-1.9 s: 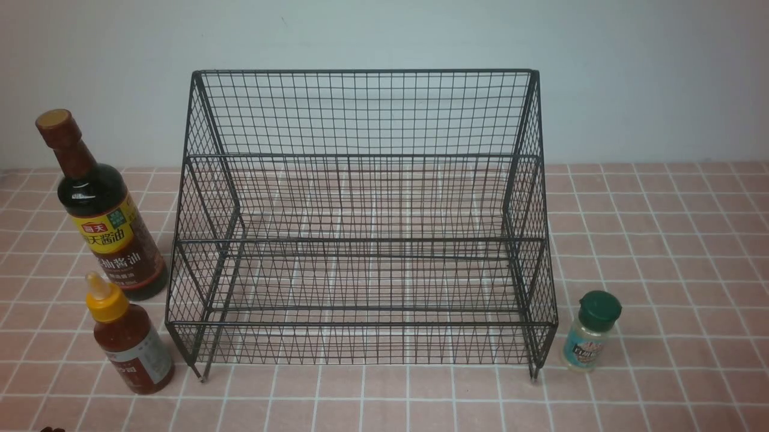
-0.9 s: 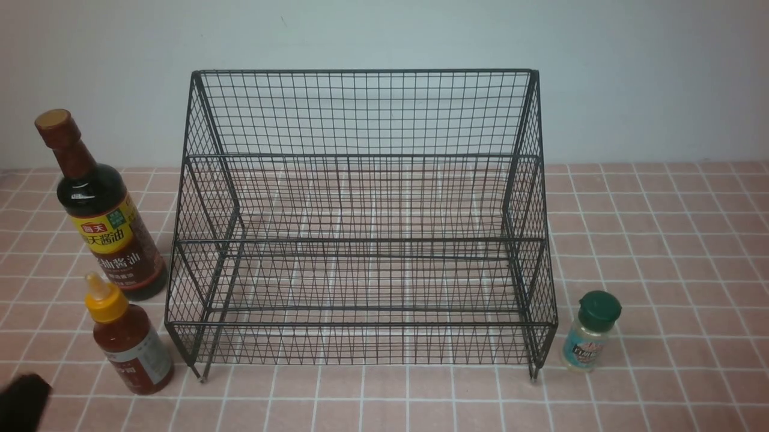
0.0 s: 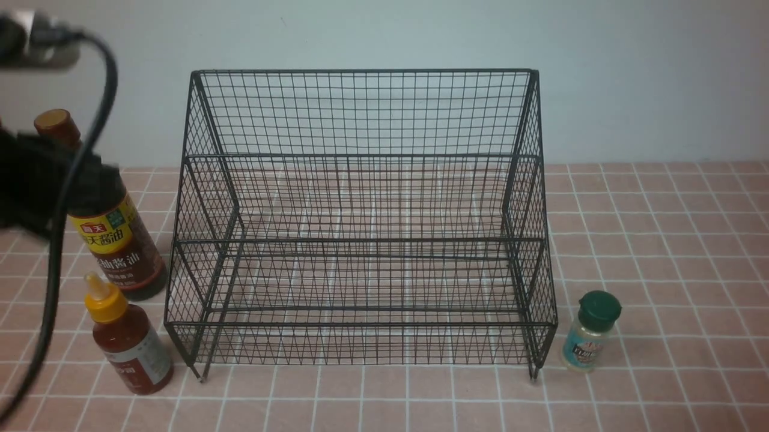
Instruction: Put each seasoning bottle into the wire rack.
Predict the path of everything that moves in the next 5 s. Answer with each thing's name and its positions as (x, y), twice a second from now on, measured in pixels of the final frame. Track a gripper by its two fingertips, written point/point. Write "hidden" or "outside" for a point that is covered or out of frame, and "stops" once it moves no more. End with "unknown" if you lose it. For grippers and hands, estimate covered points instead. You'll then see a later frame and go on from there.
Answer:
dark soy sauce bottle: (106, 214) (106, 214) (106, 214) (106, 214) (92, 193) (57, 143) (46, 103) (134, 105) (221, 108) (233, 146) (247, 181)
robot's left gripper: (92, 167)/(92, 167) outside (9, 91)/(73, 90) (45, 129)/(103, 128) (66, 139)/(93, 137) (2, 41)/(36, 42) outside outside outside (237, 44)/(261, 47) (234, 66)/(258, 69)

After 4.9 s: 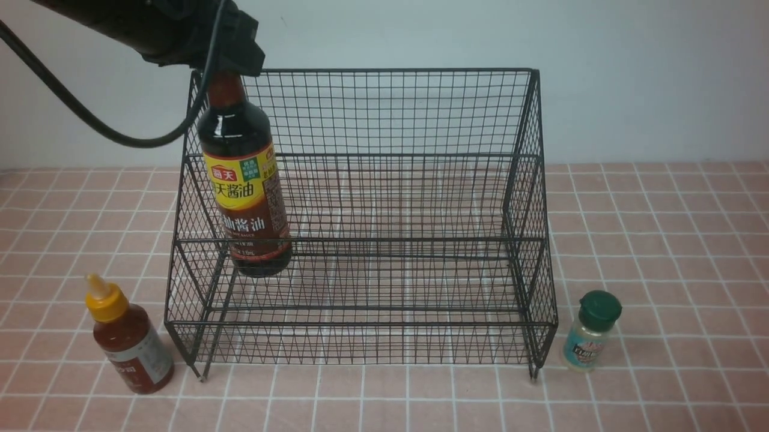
dark soy sauce bottle: (242, 172) (260, 205) (273, 211) (287, 210) (293, 209) (297, 208) stops
robot's left gripper: (233, 56)/(257, 59) (241, 123)/(263, 127) (251, 123)/(272, 126) (261, 119)/(289, 120) (267, 69)/(296, 68) outside (6, 146)/(6, 146) (53, 271)/(56, 270) (62, 249)/(98, 256) (81, 270)/(126, 282) (88, 292)/(131, 302)

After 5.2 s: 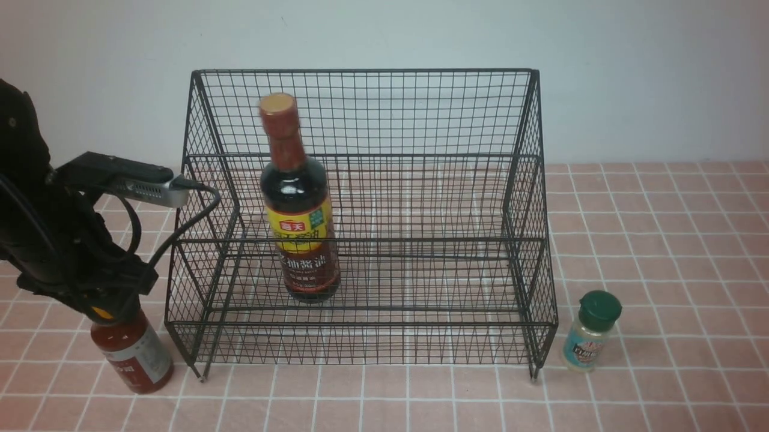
red sauce bottle with yellow cap: (129, 340) (146, 285) (164, 230) (189, 241) (217, 267) (244, 294) stops
robot's left gripper: (92, 303)/(129, 312) (71, 277)/(102, 283) (102, 169)/(140, 181) (200, 221)/(232, 234) (211, 234)/(242, 246) (234, 260)/(264, 270) (225, 260)/(255, 268) (221, 262)/(263, 274) (210, 241)/(256, 253) (101, 142)/(111, 144) outside

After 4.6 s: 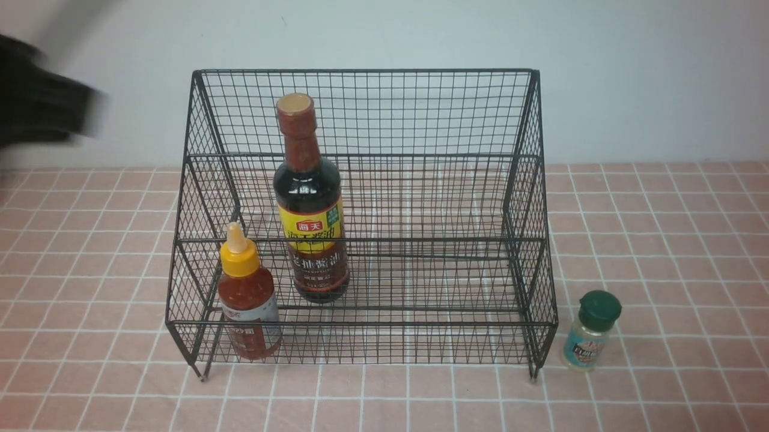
robot's left gripper: (57, 117)/(60, 118) outside outside (9, 392)/(9, 392) outside stops
robot's right gripper: outside outside outside outside outside outside outside outside outside (764, 278)/(764, 278) (658, 281)/(663, 280)

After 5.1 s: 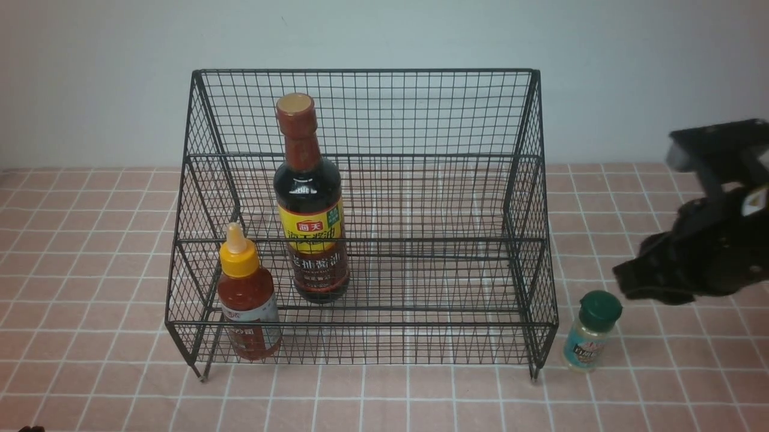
small shaker with green cap: (591, 330) (592, 329) (600, 314) (612, 261) (523, 280) (490, 292) (487, 311) stops
robot's right gripper: (629, 288)/(644, 284) (573, 304)/(628, 291) (581, 316)/(613, 311) (623, 227)/(659, 218) (511, 254)/(546, 236) (473, 278)/(507, 266) (468, 299)/(500, 287) (467, 301)/(511, 284) (509, 213)/(560, 196) outside outside

